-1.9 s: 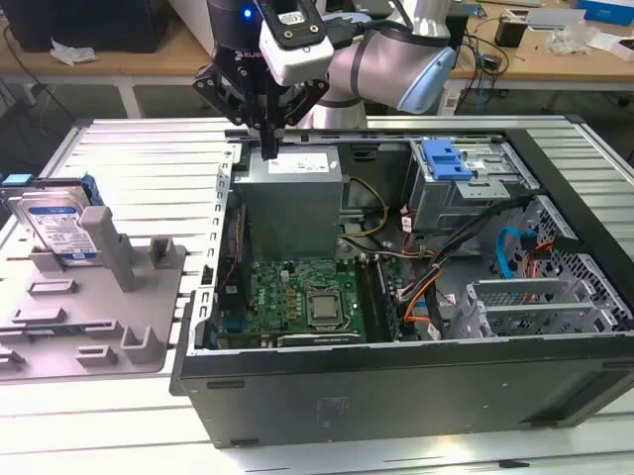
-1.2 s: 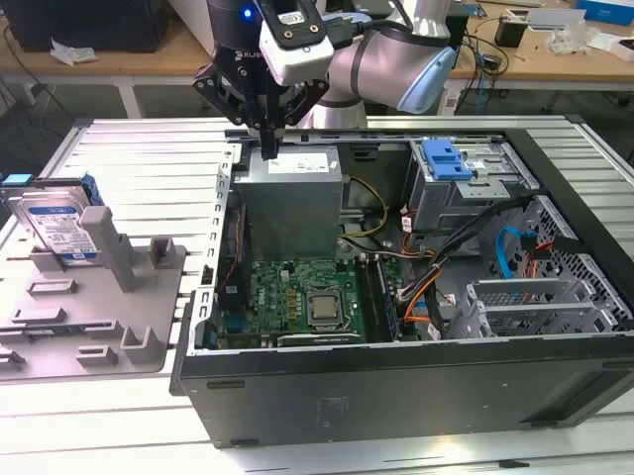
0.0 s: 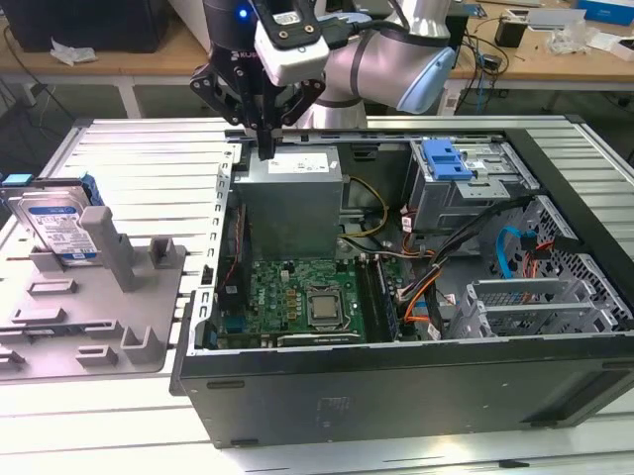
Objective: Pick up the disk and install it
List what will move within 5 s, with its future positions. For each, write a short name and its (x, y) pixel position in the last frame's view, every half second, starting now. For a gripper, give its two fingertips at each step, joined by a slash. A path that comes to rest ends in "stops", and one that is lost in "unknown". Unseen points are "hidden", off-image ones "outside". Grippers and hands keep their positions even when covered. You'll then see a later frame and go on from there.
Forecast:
gripper: (266, 158)/(265, 158) (249, 157)/(248, 157) (225, 155)/(224, 155) (204, 154)/(203, 154) (187, 154)/(186, 154) (175, 156)/(175, 156) (159, 156)/(159, 156) (143, 154)/(143, 154) (124, 152)/(124, 152) (105, 151)/(105, 151) (87, 151)/(87, 151)

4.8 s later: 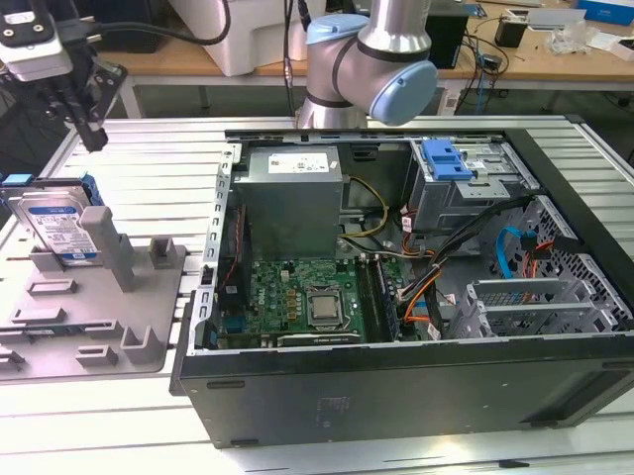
gripper: (93, 151)/(92, 151) (79, 151)/(78, 151) (65, 150)/(64, 150) (44, 150)/(44, 150) (15, 152)/(15, 152) (8, 152)/(8, 152) stops

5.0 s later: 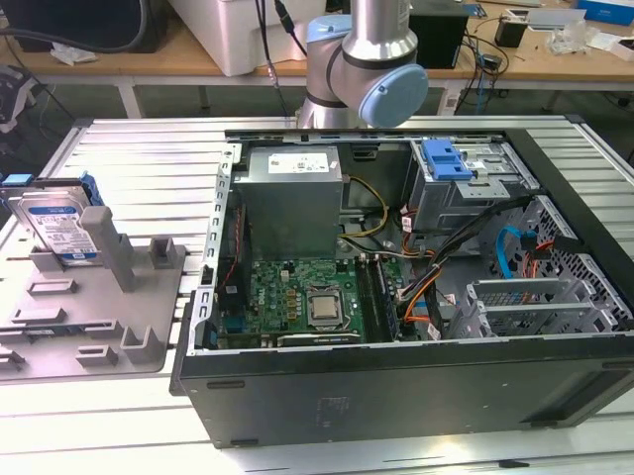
gripper: (8, 153)/(7, 153) (6, 152)/(5, 152) (4, 153)/(4, 153) (3, 153)/(2, 153) outside outside outside outside outside outside (3, 159)/outside

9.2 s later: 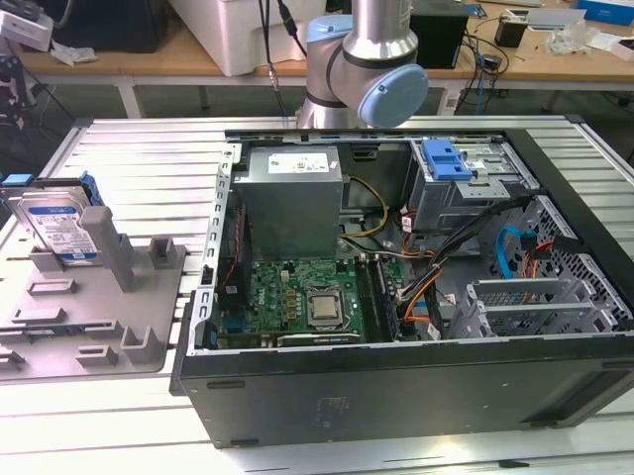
gripper: (15, 156)/outside (14, 156)/outside (11, 157)/outside (10, 157)/outside (10, 157)/outside (10, 158)/outside (10, 159)/outside (10, 160)/outside (10, 163)/outside (9, 168)/outside (11, 169)/outside

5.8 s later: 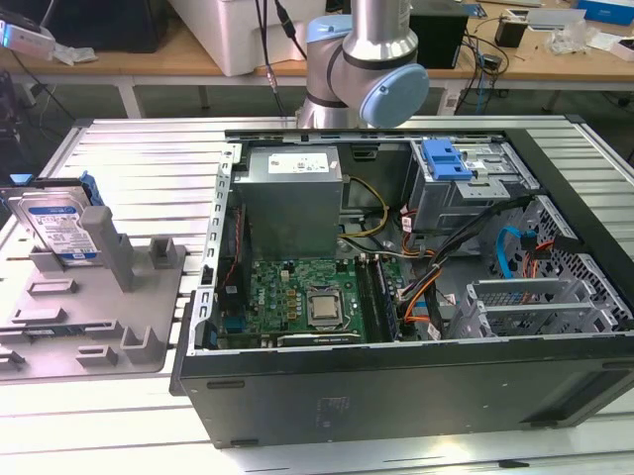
gripper: (14, 170)/(0, 191) (16, 172)/(2, 192) (17, 172)/(4, 192) (18, 171)/(5, 192) (18, 174)/(4, 194) (20, 176)/(6, 196) (21, 179)/(8, 199) (23, 183)/(11, 203) (26, 186)/(14, 207) (28, 190)/(16, 210) (30, 192)/(18, 213)

